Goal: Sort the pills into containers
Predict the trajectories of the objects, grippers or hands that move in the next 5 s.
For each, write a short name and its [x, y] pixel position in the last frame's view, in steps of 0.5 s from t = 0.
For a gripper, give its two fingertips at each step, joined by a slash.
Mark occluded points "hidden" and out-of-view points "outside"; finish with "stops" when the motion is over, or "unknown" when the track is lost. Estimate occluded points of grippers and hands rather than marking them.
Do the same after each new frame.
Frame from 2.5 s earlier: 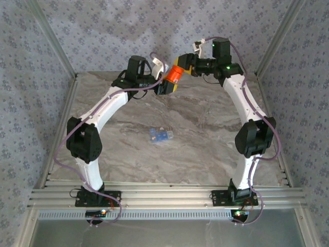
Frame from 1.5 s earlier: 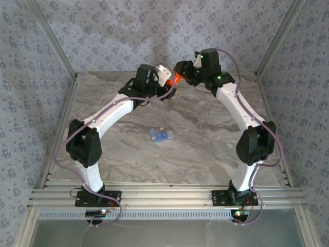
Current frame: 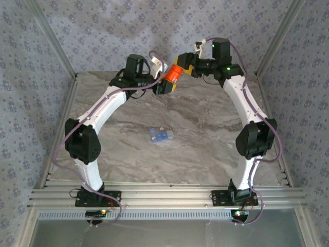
robot's left gripper: [170, 81]/[175, 86] [170, 82]/[175, 86] [170, 82]/[175, 87] [167, 87]/[173, 91] [168, 81]/[174, 86] [173, 78]/[177, 82] [173, 81]/[177, 85] [173, 81]/[177, 86] [170, 83]/[176, 87] [171, 80]/[177, 85] [174, 78]/[179, 83]
robot's right gripper: [174, 62]/[180, 68] [175, 65]/[178, 68] [174, 66]/[178, 69] [172, 71]/[177, 76] [181, 61]/[187, 70] [178, 54]/[184, 60] [176, 60]/[183, 66] [175, 66]/[180, 69] [174, 68]/[179, 72] [181, 61]/[188, 71] [177, 60]/[185, 67]

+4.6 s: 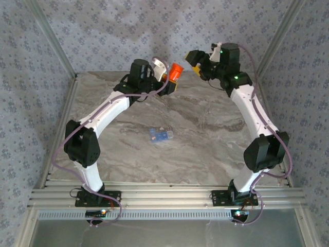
orange pill bottle: [174, 74] [176, 75] [176, 75] [176, 75] [176, 75] [187, 87] [198, 98] [204, 111] [208, 119] stops
robot's left gripper: [170, 79]/[176, 84] [174, 79]/[179, 84] [174, 80]/[179, 85] [175, 81]/[179, 85] [174, 81]/[179, 86] [166, 80]/[178, 89] [146, 77]/[162, 84] [133, 80]/[151, 84] [127, 82]/[145, 84] [128, 83]/[146, 85] [133, 90]/[147, 90]
robot's right gripper: [185, 58]/[192, 67] [175, 62]/[183, 69] [176, 65]/[182, 69] [174, 66]/[182, 72] [175, 67]/[180, 71] [187, 69]/[192, 73] [198, 90]/[206, 92] [205, 105]/[213, 106] [205, 109]/[213, 110] [206, 110]/[219, 114] [179, 101]/[191, 101]

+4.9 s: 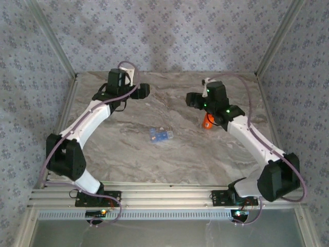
robot's left gripper: [131, 87]/[147, 88] [143, 102]/[143, 102] [144, 110]/[144, 110] [146, 114]/[146, 114] [149, 118]/[149, 118] [152, 128]/[152, 128] [154, 127]/[154, 127] [154, 133]/[154, 133] [154, 138]/[154, 138] stops
robot's right gripper: [189, 97]/[202, 98] [167, 124]/[179, 124] [165, 133]/[175, 132] stops

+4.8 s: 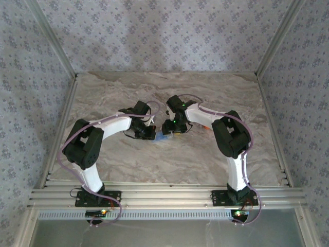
robot's left gripper: [154, 139]/[154, 139] [153, 139]/[153, 139] [152, 137]/[152, 137] [156, 130]/[156, 130] [157, 135]/[157, 135] [158, 137]/[158, 137] [158, 138]/[158, 138] [155, 118]/[161, 119] [120, 92]/[139, 93] [86, 116]/[105, 113] [91, 123]/[109, 122]
robot's right gripper: [166, 134]/[175, 134] [165, 134]/[174, 134] [165, 134]/[174, 134] [165, 134]/[174, 134] [165, 134]/[174, 134] [165, 134]/[174, 134] [165, 134]/[174, 135] [165, 121]/[176, 123] [197, 80]/[212, 88] [232, 106]/[249, 115] [231, 119]/[249, 125]

